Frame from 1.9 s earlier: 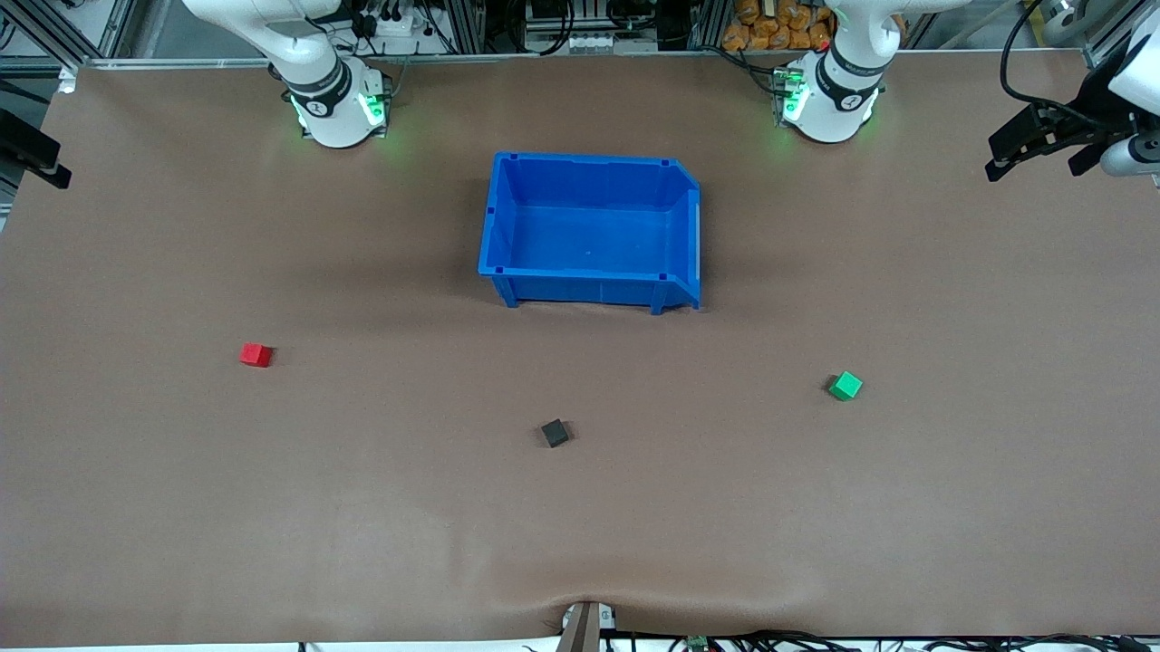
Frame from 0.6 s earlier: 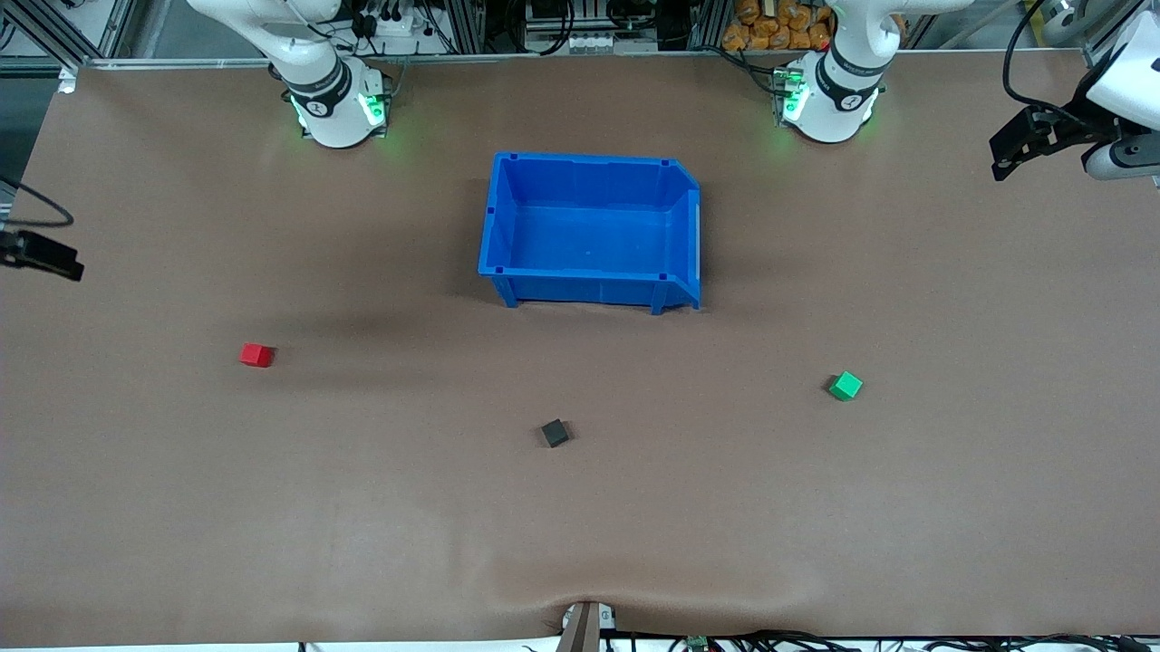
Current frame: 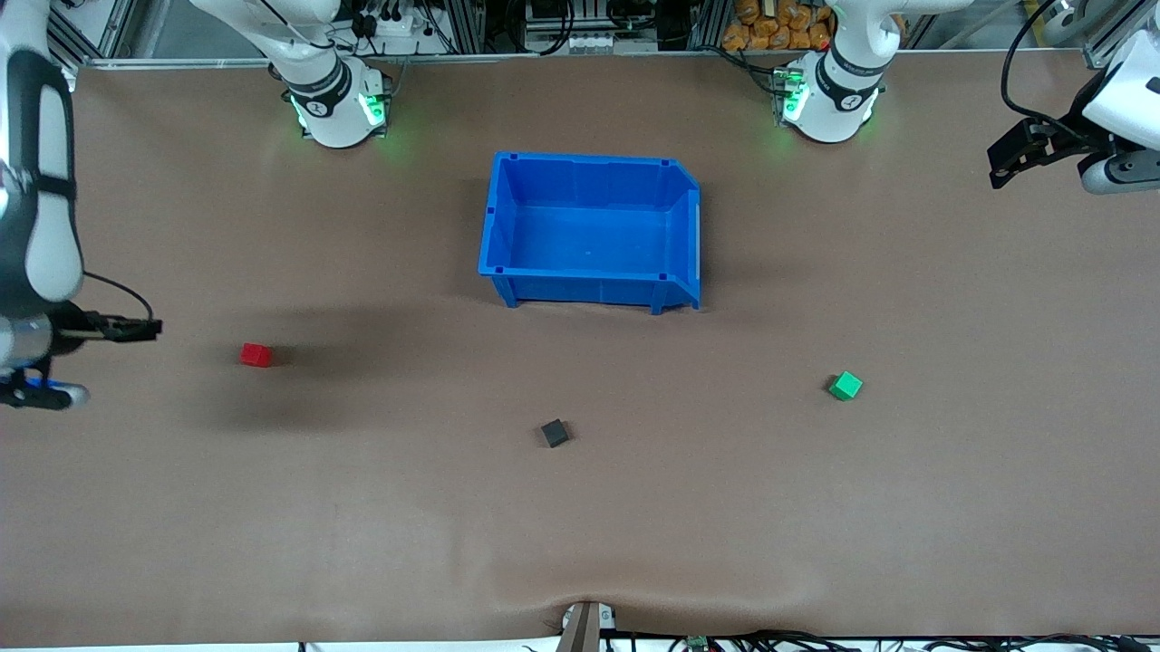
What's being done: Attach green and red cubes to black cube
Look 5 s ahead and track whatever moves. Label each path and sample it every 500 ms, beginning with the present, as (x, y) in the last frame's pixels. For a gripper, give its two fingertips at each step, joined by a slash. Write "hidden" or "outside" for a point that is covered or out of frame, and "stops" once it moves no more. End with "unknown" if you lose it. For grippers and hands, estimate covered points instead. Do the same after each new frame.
red cube: (256, 355) (256, 355) (256, 355) (259, 362) (308, 399) (396, 449) (480, 469) (510, 452) (539, 438) (557, 427) (562, 424)
black cube: (555, 433) (555, 433) (555, 433) (555, 433) (555, 433) (555, 433) (555, 433) (555, 433) (562, 433) (578, 427) (584, 424)
robot's left gripper: (1001, 187)/(1083, 177) (1005, 194)/(1086, 183) (984, 231)/(1061, 223) (946, 284)/(1013, 278) (904, 340)/(959, 327) (872, 385)/(912, 358) (858, 403)/(886, 367) (850, 402)/(872, 367) (846, 400)/(863, 371) (847, 397)/(857, 381) (827, 399)/(835, 382)
robot's right gripper: (99, 321)/(158, 329) (183, 362)/(227, 371) (228, 360)/(262, 367) (241, 361)/(259, 367) (291, 389)/(303, 405) (389, 446)/(392, 467) (480, 463)/(481, 484) (514, 442)/(516, 462) (534, 432)/(534, 453) (560, 414)/(560, 438) (467, 397)/(474, 449)

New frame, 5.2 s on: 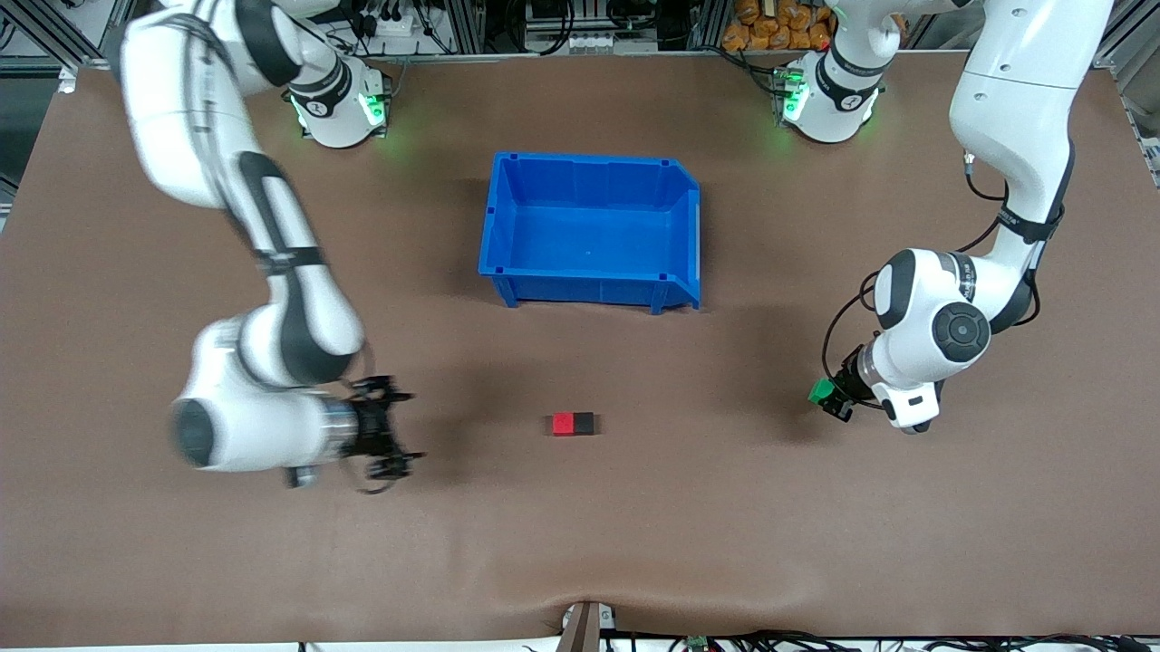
green cube: (823, 393) (821, 410) (780, 417) (732, 422) (674, 424) (639, 420) (621, 422) (610, 425) stops
robot's left gripper: (828, 403)/(835, 386) (828, 420)/(831, 399) (797, 429)/(797, 407) (739, 434)/(736, 412) (682, 431)/(678, 410) (647, 425)/(645, 405) (627, 432)/(625, 412) (616, 432)/(614, 412) stops
robot's right gripper: (405, 402)/(416, 456) (204, 412)/(231, 459) (47, 323)/(96, 355) outside/(32, 233) outside/(49, 223) outside/(40, 203) outside/(50, 194) outside/(60, 194) stops

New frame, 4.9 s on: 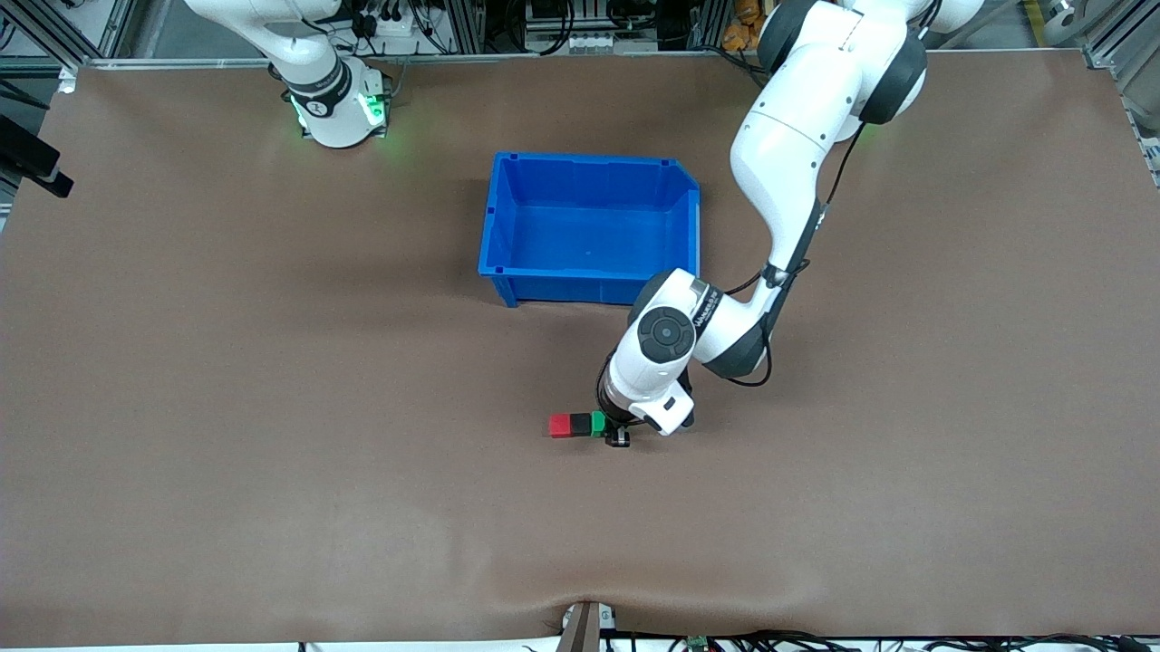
robot's left gripper: (607, 430)/(606, 411) (602, 433)/(600, 413) (601, 433)/(600, 412) (601, 433)/(602, 383) (649, 404)/(666, 349) (783, 349)/(825, 299) (864, 296)/(923, 257) (916, 246)/(984, 217) (937, 218)/(1012, 198) (983, 207)/(1064, 196) (991, 207)/(1073, 197)

